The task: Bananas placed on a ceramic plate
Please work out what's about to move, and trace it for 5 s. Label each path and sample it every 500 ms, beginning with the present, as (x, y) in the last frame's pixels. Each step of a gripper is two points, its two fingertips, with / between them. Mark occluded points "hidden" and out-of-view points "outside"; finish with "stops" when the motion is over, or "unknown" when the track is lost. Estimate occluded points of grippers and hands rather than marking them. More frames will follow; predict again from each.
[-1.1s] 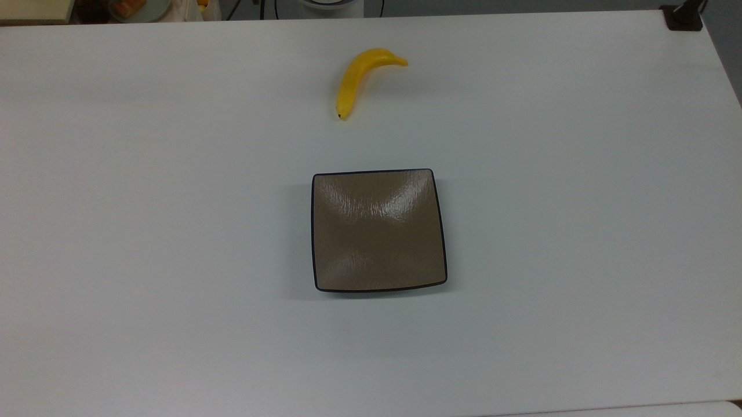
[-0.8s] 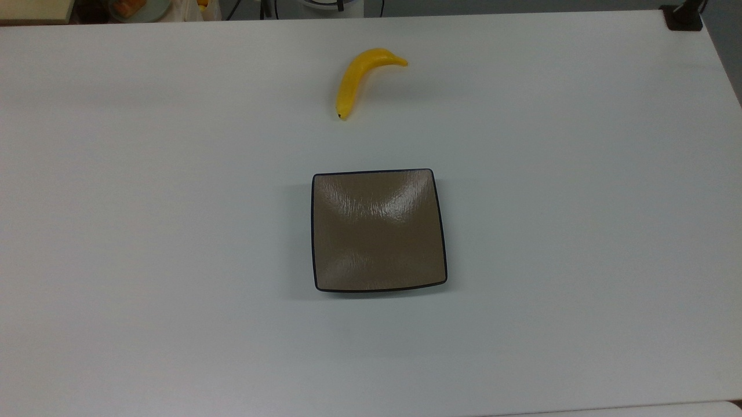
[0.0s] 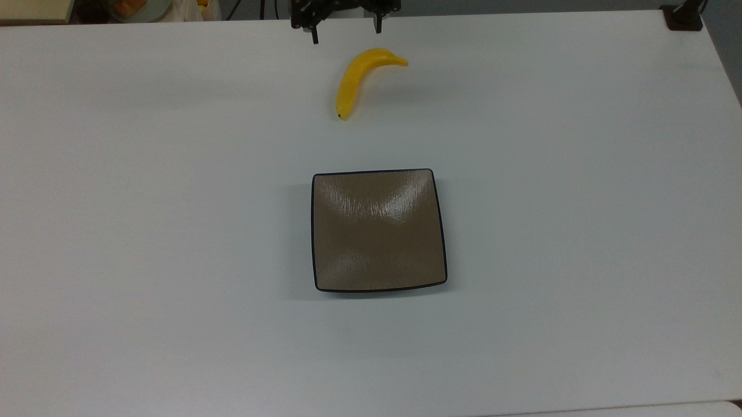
yellow banana: (363, 76) (363, 76) (363, 76) (363, 76) (363, 76) (363, 76) (358, 75) (355, 72) (352, 65) (352, 36) (350, 22)
gripper: (317, 40)/(374, 30) (319, 54)/(370, 43) (321, 64)/(369, 66) (321, 74)/(366, 80) (317, 80)/(361, 87) (318, 83)/(360, 89) (326, 87)/(352, 91) (331, 91)/(347, 93) (331, 92)/(348, 93) (329, 65)/(349, 63) (324, 57)/(345, 54)

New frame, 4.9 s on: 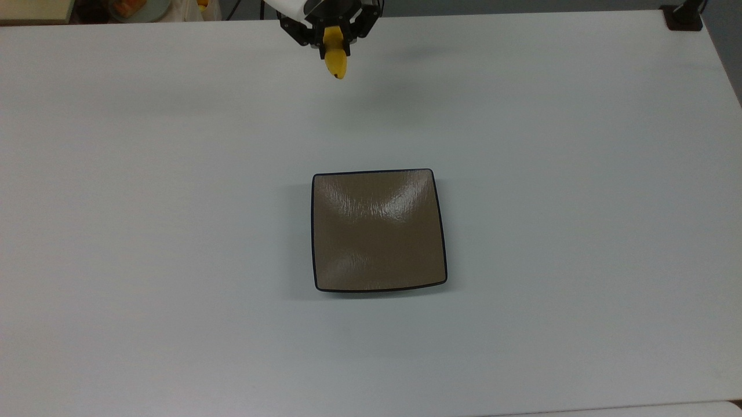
yellow banana: (349, 19) (357, 41) (363, 121) (373, 175) (369, 208) (370, 224) stops
gripper: (324, 55)/(344, 52) (332, 79)/(353, 76) (333, 152)/(355, 151) (342, 198)/(362, 197) (338, 232)/(357, 232) (338, 237)/(359, 238) (324, 232)/(372, 235) (313, 180)/(367, 179) (259, 16)/(323, 21) outside/(328, 3) (263, 9)/(328, 11)

